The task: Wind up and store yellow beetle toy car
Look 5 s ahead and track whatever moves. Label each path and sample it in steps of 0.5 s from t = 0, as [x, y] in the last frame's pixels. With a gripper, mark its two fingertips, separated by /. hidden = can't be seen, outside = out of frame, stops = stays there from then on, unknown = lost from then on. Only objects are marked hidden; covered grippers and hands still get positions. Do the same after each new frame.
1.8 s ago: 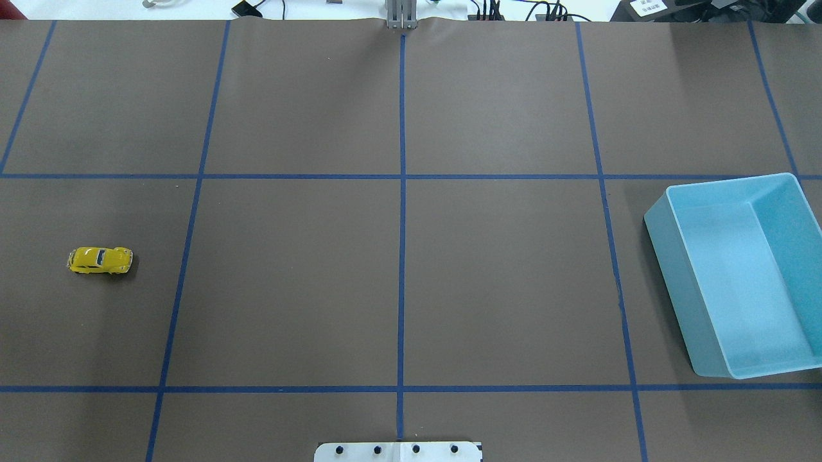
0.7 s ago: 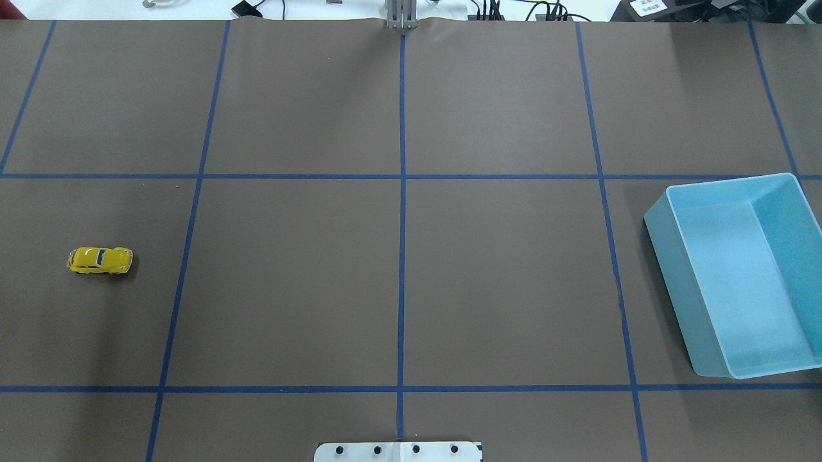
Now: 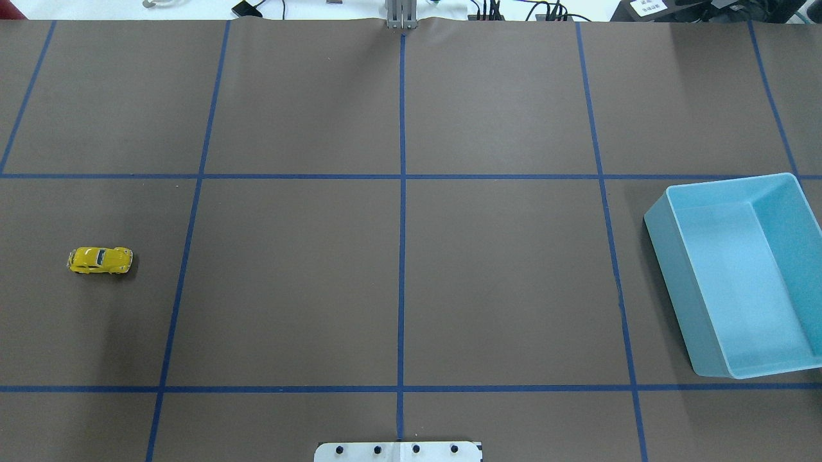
robot's left gripper: outside outside outside outside [3, 206]/outside [6, 211]/outside [37, 223]/[25, 272] [67, 258]/[52, 309] [73, 286]/[56, 336] [63, 267]/[51, 317] [84, 246]/[73, 294]

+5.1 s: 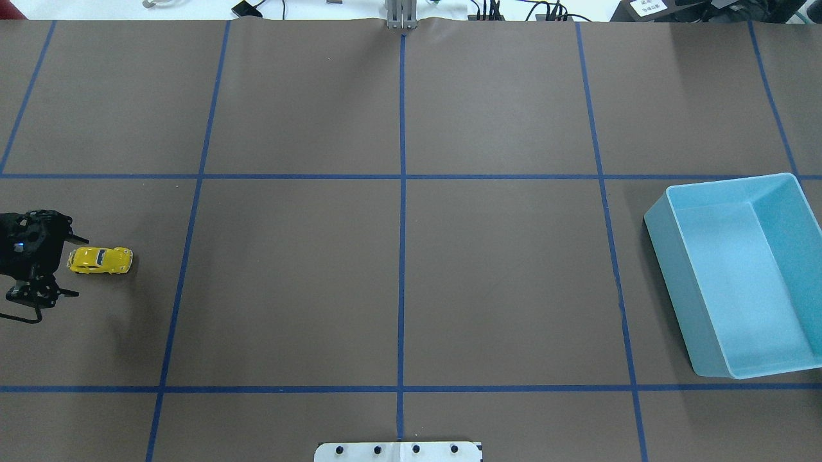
yellow beetle toy car: [100, 261] [100, 261] [100, 261] [100, 261] [101, 260] [99, 255] [118, 240] [140, 225] [182, 221] [227, 226] [230, 231]
robot's left gripper: [85, 245]/[75, 292] [93, 235]/[82, 281] [93, 236]/[82, 282] [96, 237]/[85, 281] [99, 243]/[90, 277] [97, 246]/[92, 267] [109, 228]/[103, 250] [137, 215]/[131, 238] [183, 207]/[177, 229] [227, 216]/[221, 238] [230, 224]/[224, 245]

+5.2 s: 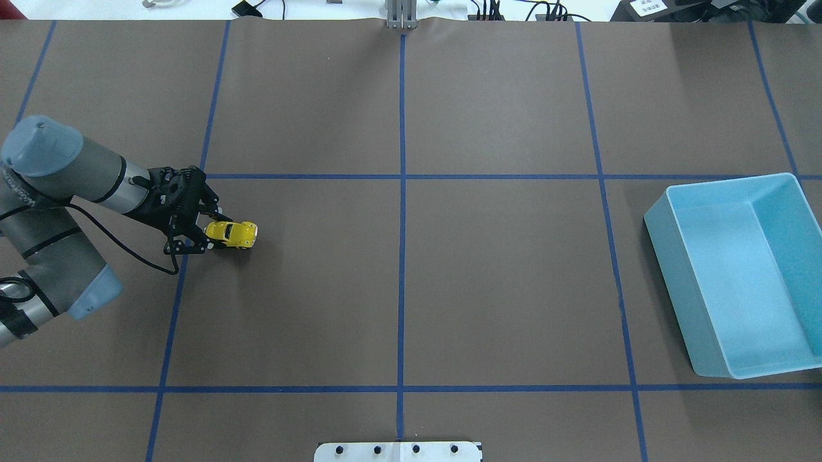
yellow beetle toy car: [230, 234] [222, 239] [211, 242] [198, 242] [197, 239] [209, 237] [226, 237] [243, 237] [246, 239] [237, 241] [222, 242]
robot's left gripper: [227, 226]/[221, 247] [220, 230]/[214, 251] [208, 231]/[202, 252] [195, 232]/[188, 253] [193, 228]/[187, 249] [210, 222]/[203, 244] [241, 223]/[236, 245] [248, 228]/[243, 249] [244, 230]/[239, 251] [237, 231]/[232, 252] [222, 233]/[218, 254]

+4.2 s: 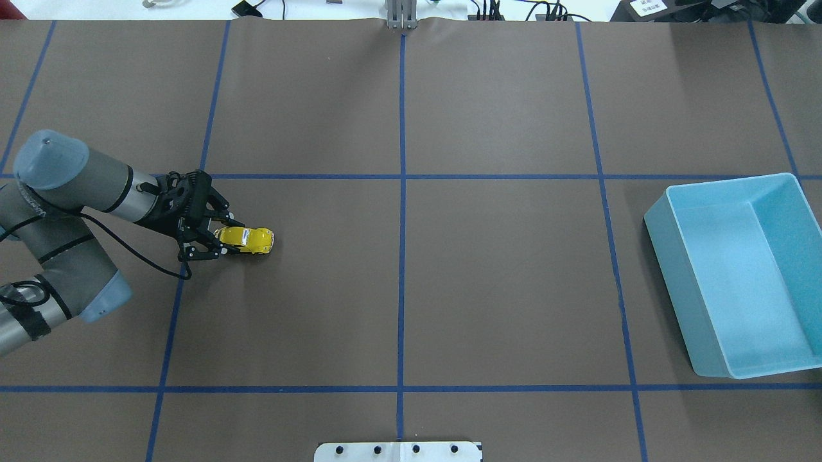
yellow beetle toy car: [244, 240] [229, 241] [215, 242] [198, 244] [211, 246] [354, 243] [536, 237] [611, 235] stops
robot's left gripper: [241, 230]/[236, 251] [231, 233]/[226, 254] [214, 233]/[209, 254] [193, 235]/[190, 256] [178, 227]/[171, 267] [164, 218]/[156, 263] [122, 191]/[119, 236] outside/[12, 202] outside outside outside

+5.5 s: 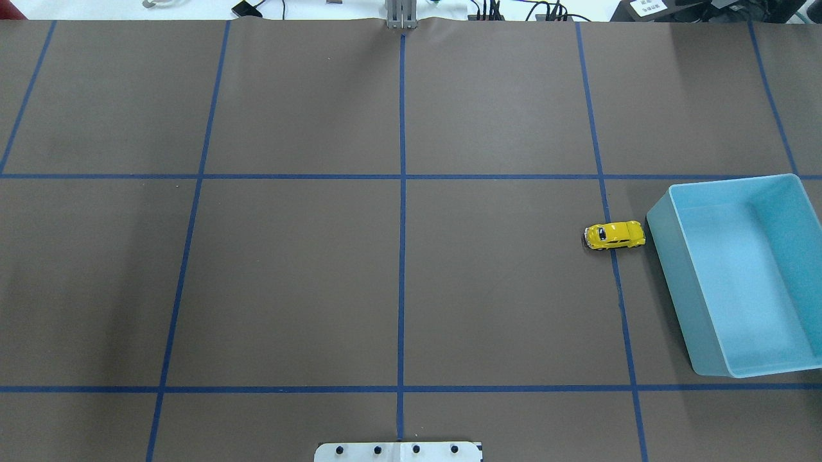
robot's right gripper: outside outside [762, 116]/[797, 83] [656, 170]/[677, 135] [627, 225]/[629, 182] [635, 258]/[627, 213] [652, 258]/[641, 214] [650, 250]/[637, 207] [639, 257]/[625, 215] [634, 257]/[622, 221] [644, 232]/[634, 213]

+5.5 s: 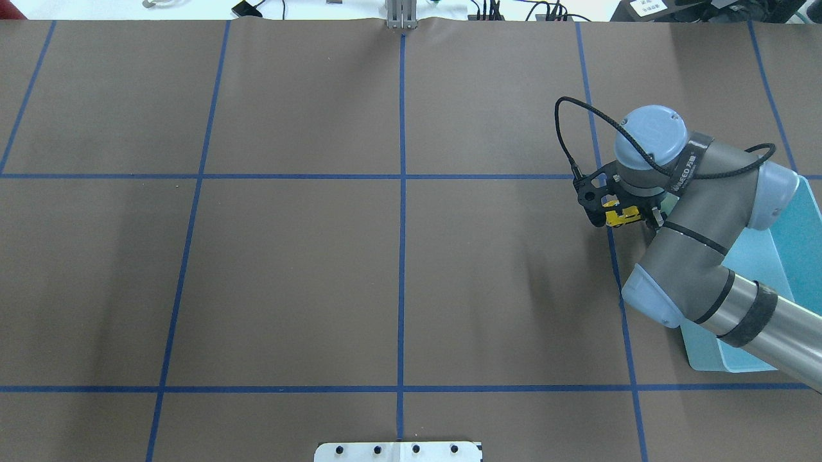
yellow beetle toy car: [625, 212] [648, 163] [701, 183] [742, 210] [736, 232] [721, 247] [714, 258] stops
robot's right gripper: [648, 199]/[639, 180] [672, 165]/[663, 144] [718, 184]/[710, 162] [773, 223]/[764, 200] [761, 242]/[751, 220] [744, 261]/[727, 226] [766, 247]/[746, 199] outside outside outside outside

